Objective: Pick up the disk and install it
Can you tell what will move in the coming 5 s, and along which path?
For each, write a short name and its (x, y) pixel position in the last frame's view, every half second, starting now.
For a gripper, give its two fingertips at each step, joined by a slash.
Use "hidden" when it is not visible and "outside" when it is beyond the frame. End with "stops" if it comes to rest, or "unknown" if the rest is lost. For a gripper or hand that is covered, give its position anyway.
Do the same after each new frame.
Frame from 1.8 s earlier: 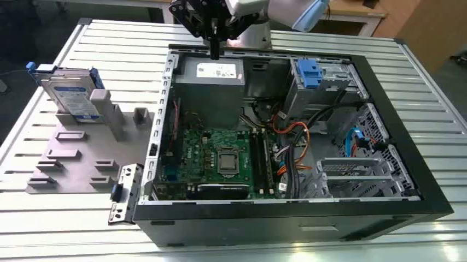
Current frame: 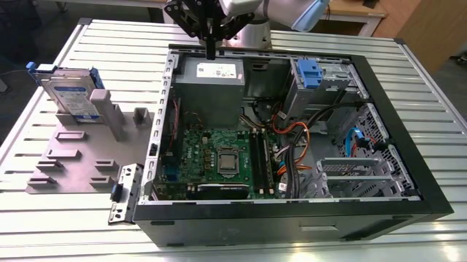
black robot gripper: (209, 59)/(213, 59) (206, 59)/(210, 59) (202, 59)/(207, 59) (199, 59)/(203, 59) (196, 59)/(200, 59) (193, 58)/(198, 58) (193, 58)/(198, 58) (191, 58)/(196, 58) (189, 57)/(193, 57) (187, 57)/(191, 57) (184, 57)/(188, 57)

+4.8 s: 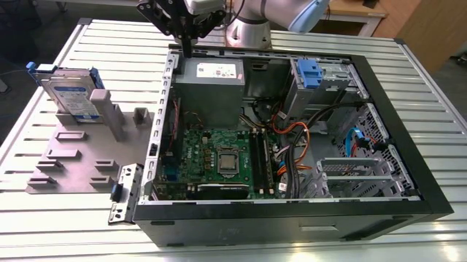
black robot gripper: (185, 57)/(190, 57) (182, 56)/(186, 56) (178, 56)/(182, 56) (173, 56)/(178, 56) (168, 56)/(173, 55) (162, 55)/(167, 55) (157, 55)/(162, 55) (153, 55)/(157, 55) (148, 55)/(152, 55) (143, 55)/(148, 55) (139, 56)/(143, 55)

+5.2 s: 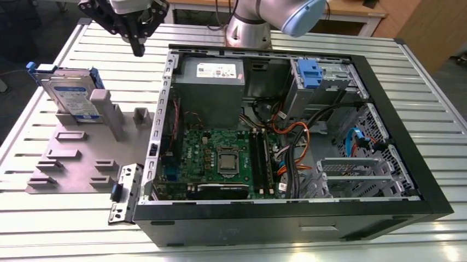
black robot gripper: (137, 56)/(142, 55) (132, 56)/(137, 56) (128, 56)/(132, 56) (122, 56)/(127, 56) (117, 57)/(121, 56) (111, 57)/(115, 57) (105, 57)/(109, 57) (100, 58)/(104, 57) (95, 58)/(100, 58) (92, 59)/(96, 58) (88, 59)/(92, 59)

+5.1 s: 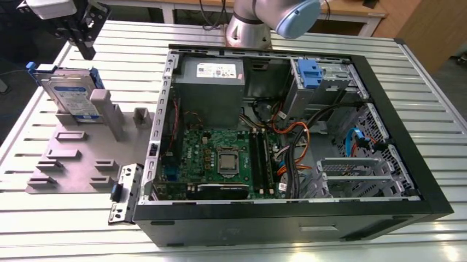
black robot gripper: (87, 59)/(91, 59) (85, 59)/(90, 59) (84, 59)/(88, 59) (82, 60)/(86, 59) (78, 61)/(83, 60) (72, 61)/(77, 61) (67, 63)/(71, 62) (63, 64)/(67, 63) (61, 65)/(66, 65) (60, 67)/(64, 66) (58, 68)/(63, 67)

